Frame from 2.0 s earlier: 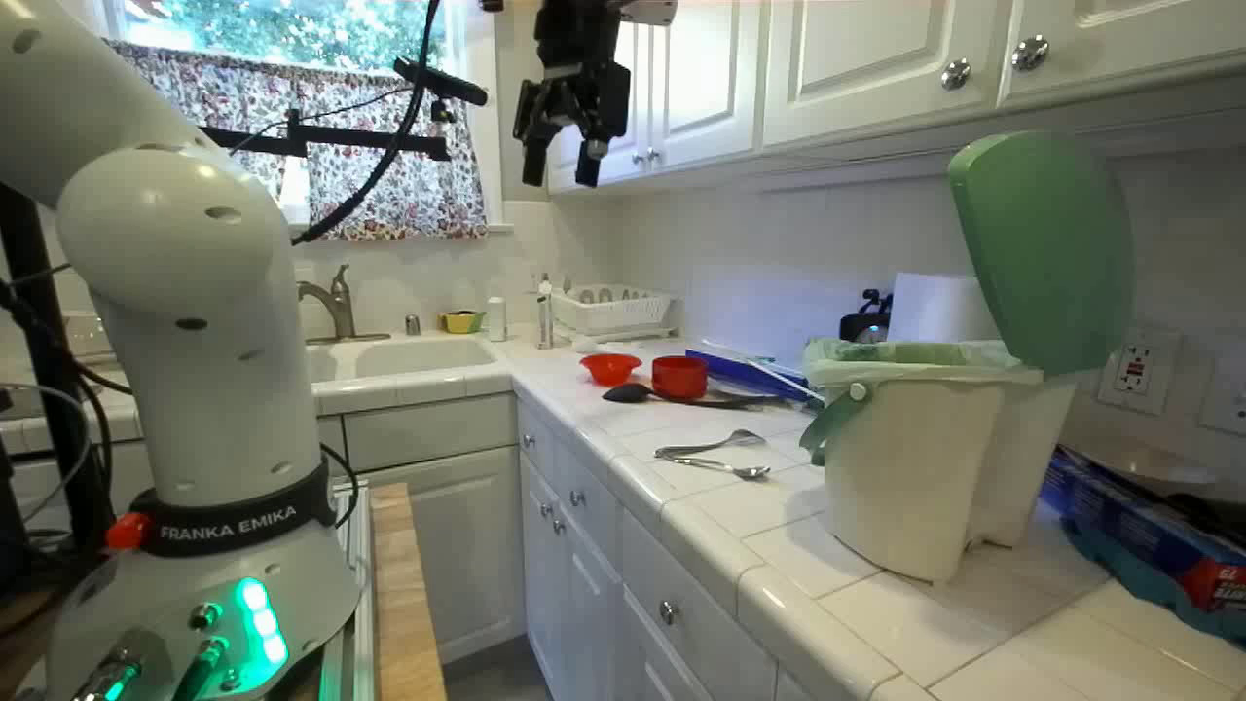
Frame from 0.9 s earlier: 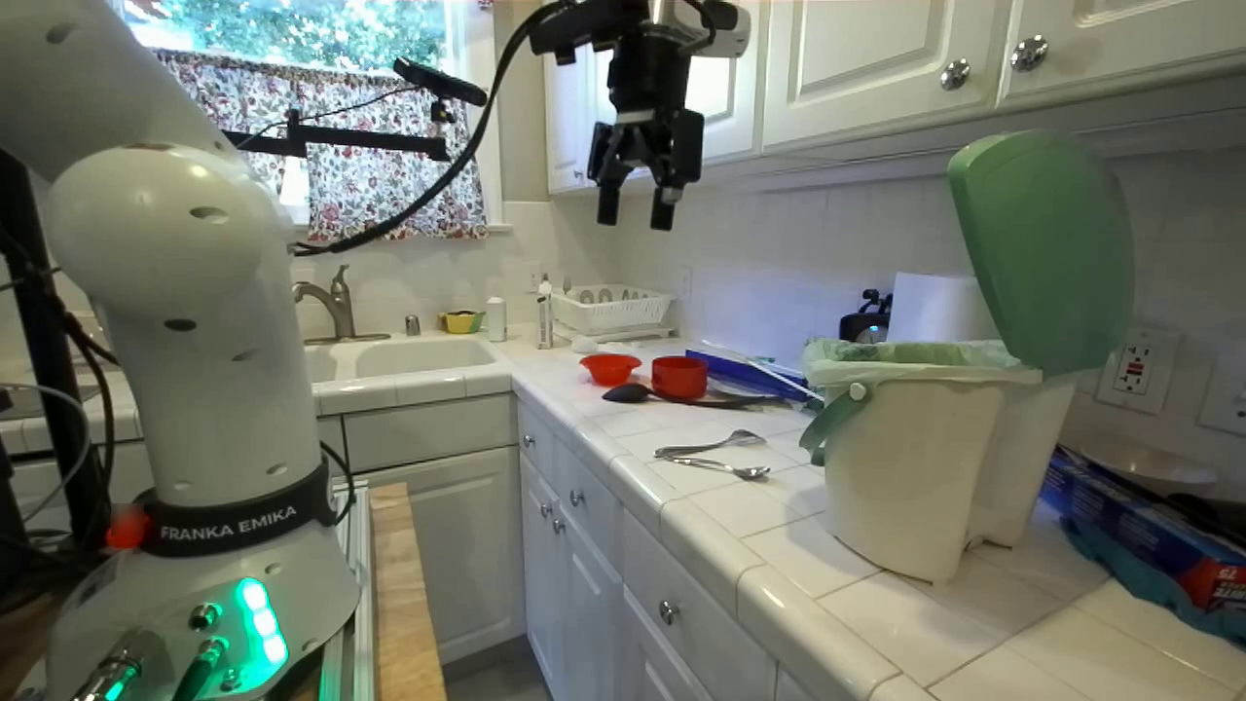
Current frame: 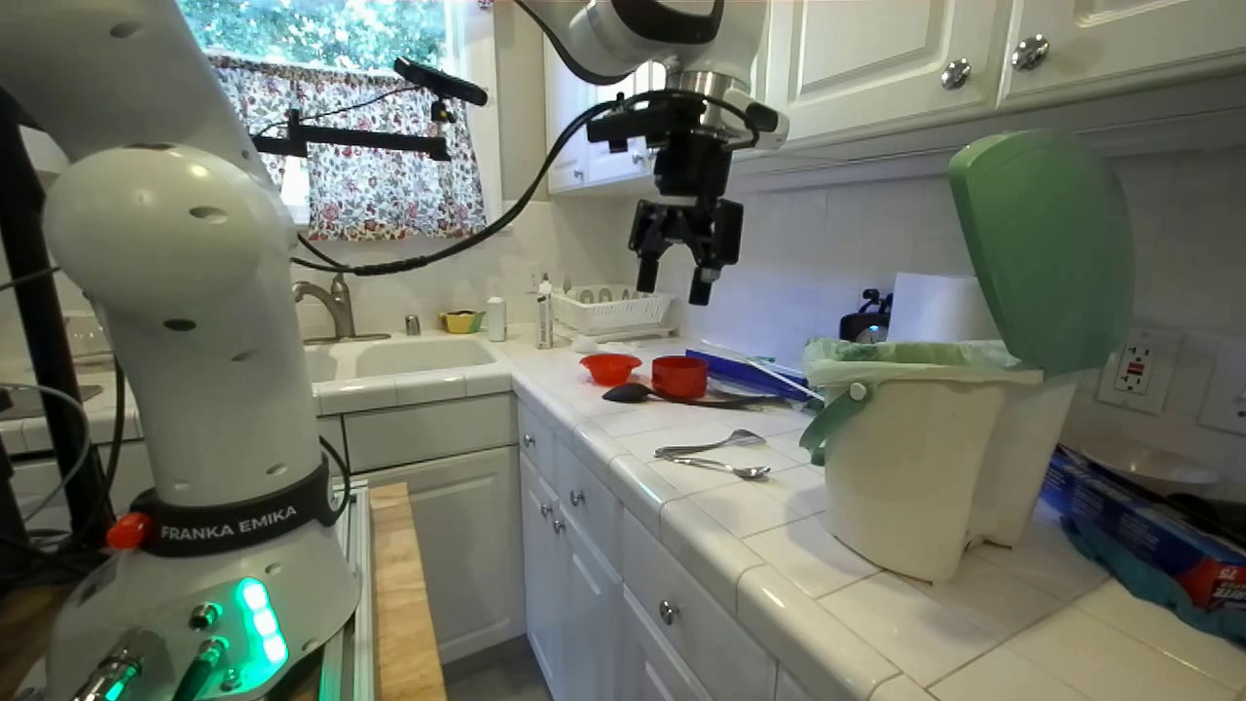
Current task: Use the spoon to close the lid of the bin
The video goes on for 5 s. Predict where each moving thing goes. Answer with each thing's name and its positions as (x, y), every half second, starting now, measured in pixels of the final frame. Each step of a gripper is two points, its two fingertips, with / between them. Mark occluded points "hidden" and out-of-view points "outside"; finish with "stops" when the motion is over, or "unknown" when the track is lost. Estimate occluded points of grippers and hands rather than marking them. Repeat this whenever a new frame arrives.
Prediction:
gripper: (698, 305)/(649, 294) (720, 305)/(683, 294) (749, 349)/(722, 330) (738, 388)/(721, 365) (737, 417)/(726, 394) (734, 434)/(724, 412) (730, 450)/(719, 429) (738, 460)/(726, 438) (738, 470)/(725, 448) stops

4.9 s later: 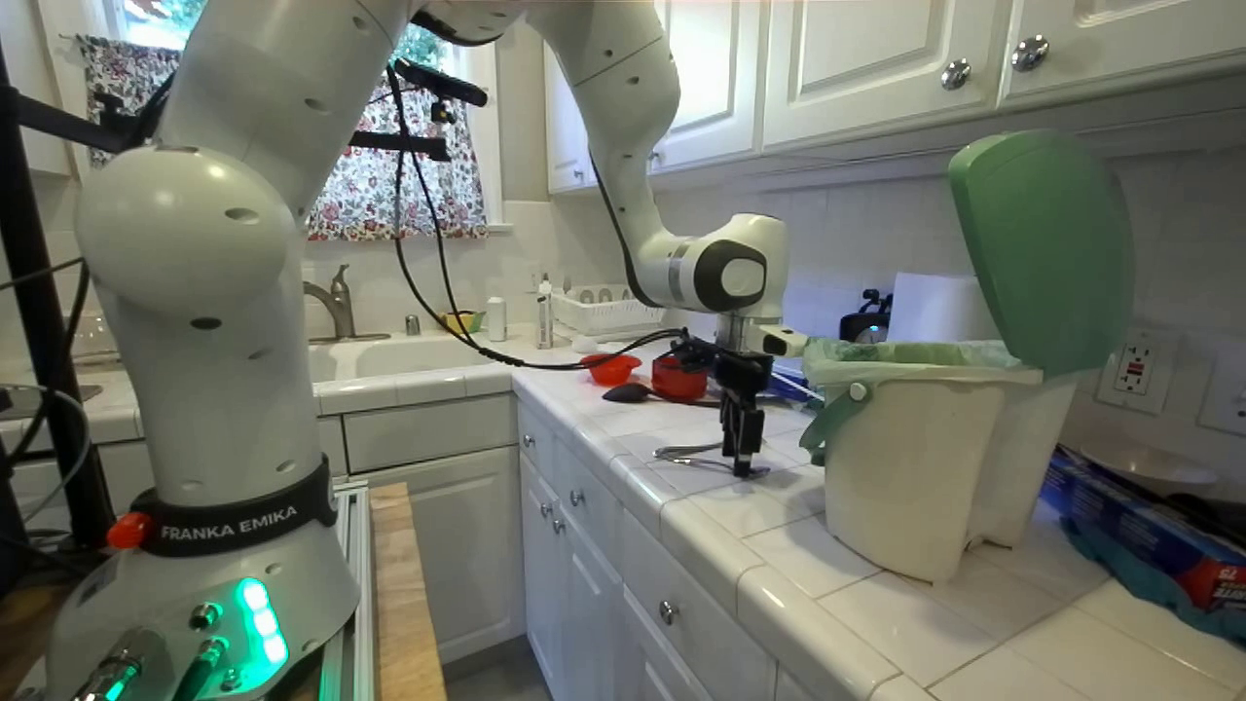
metal spoon: (718, 465) (718, 465) (718, 466) (718, 466) (720, 453) (726, 421) (732, 389) (738, 357) (744, 326) (744, 300) (745, 286)
gripper: (740, 474)/(730, 456) (736, 476)/(727, 460) (729, 472)/(727, 469) (730, 472)/(729, 470) (731, 463)/(730, 461) (738, 431)/(737, 430) (743, 390)/(742, 389) (746, 357)/(745, 356) (759, 328)/(758, 327) (762, 305)/(761, 304) (768, 279)/(768, 279)

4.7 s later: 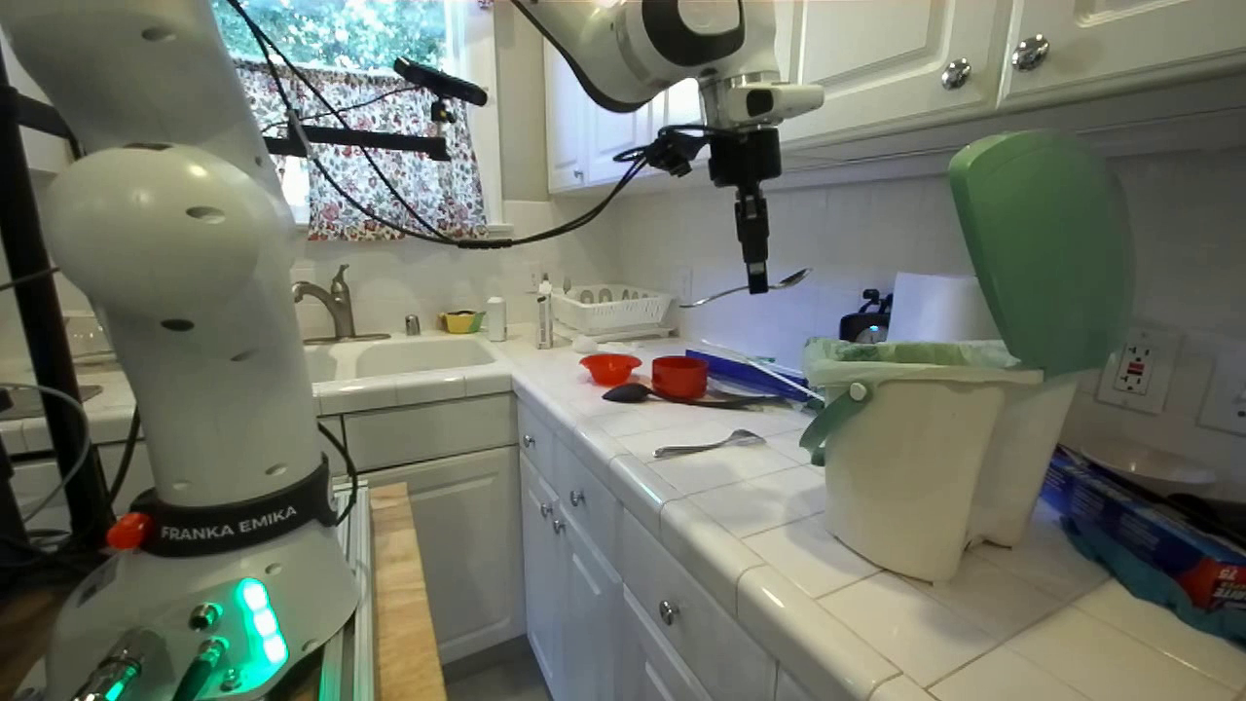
metal spoon: (744, 288) (747, 283) (750, 278) (781, 247) (808, 214) (828, 182) (856, 153) (889, 127) (932, 105) (1003, 90) (1045, 73)
gripper: (760, 292)/(760, 292) (766, 282)/(766, 281) (766, 282)/(766, 281) (797, 257)/(797, 256) (827, 219)/(827, 218) (845, 183)/(845, 183) (882, 150)/(882, 149) (898, 140)/(899, 139) (951, 108)/(951, 106) (1039, 87)/(1038, 87) (1080, 65)/(1079, 66)

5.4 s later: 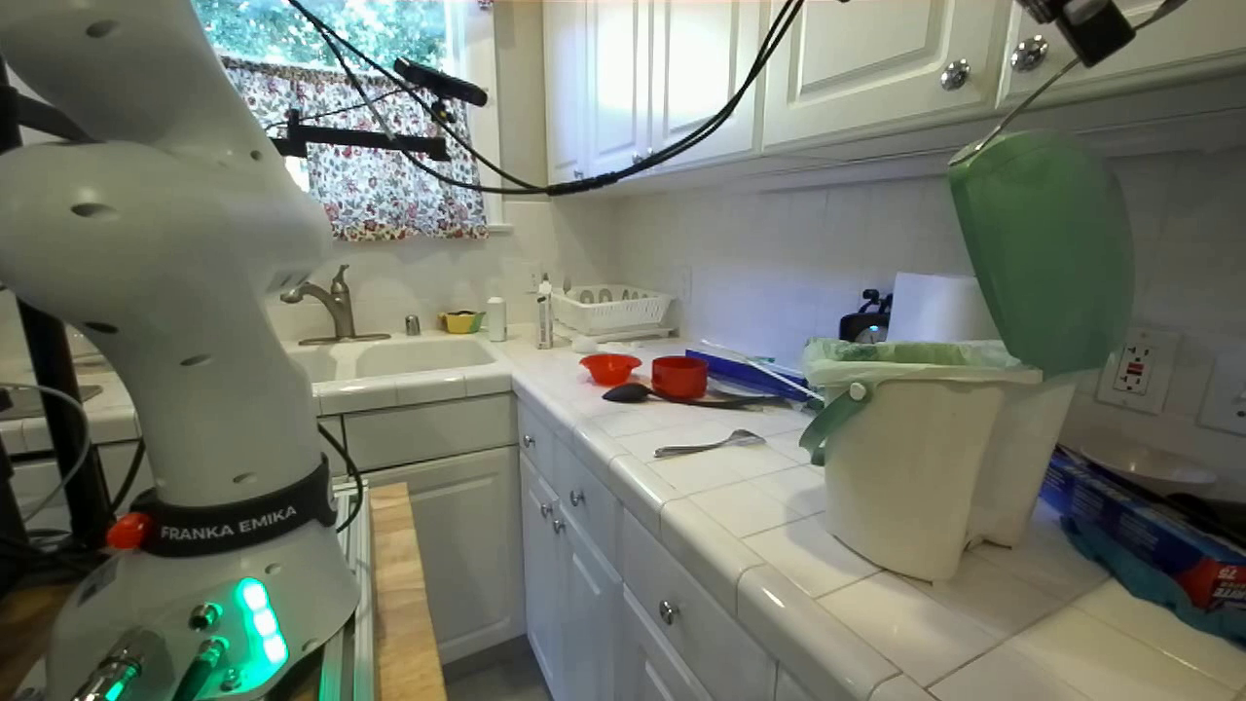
metal spoon: (1077, 60) (1115, 80) (1111, 83) (1093, 129) (1040, 176) (970, 222) (908, 263) (865, 292) (823, 321) (797, 343) (776, 365)
green bin lid: (1046, 251) (1046, 251) (1040, 255) (976, 331) (952, 360) stops
gripper: (1121, 48)/(1118, 50) (1157, 71)/(1154, 72) (1151, 68)/(1148, 69) (1124, 118)/(1122, 118) (1078, 171)/(1076, 170) (991, 220)/(990, 219) (914, 269)/(914, 268) (864, 304)/(864, 303) (834, 326)/(833, 326) (814, 346)/(813, 345) (789, 368)/(788, 367)

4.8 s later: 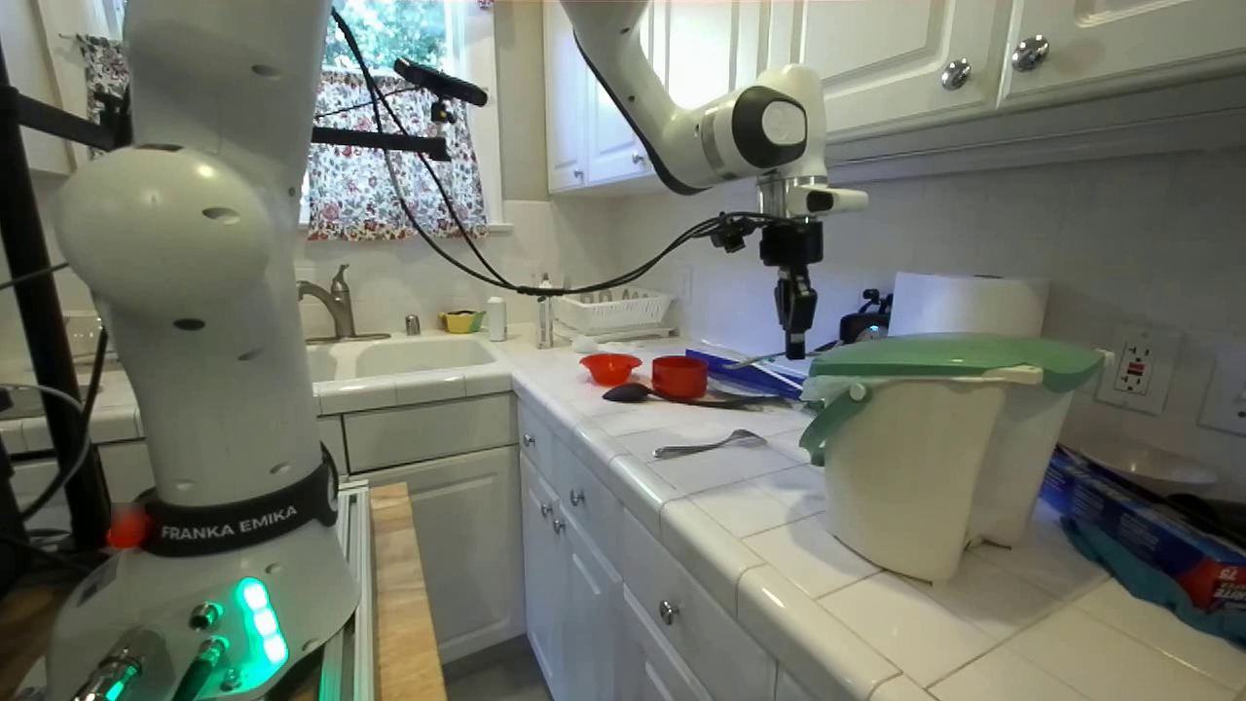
metal spoon: (783, 354) (766, 382) (751, 411) (741, 425) (732, 440) (727, 455) (726, 460) (725, 464) (724, 467) stops
gripper: (797, 358)/(796, 357) (782, 386)/(781, 386) (766, 416)/(765, 416) (754, 435)/(753, 434) (743, 449)/(742, 447) (739, 462)/(738, 461) (737, 464)/(736, 462) (735, 465)/(734, 463) (736, 473)/(735, 471) (736, 481)/(735, 480) (738, 484)/(734, 479)

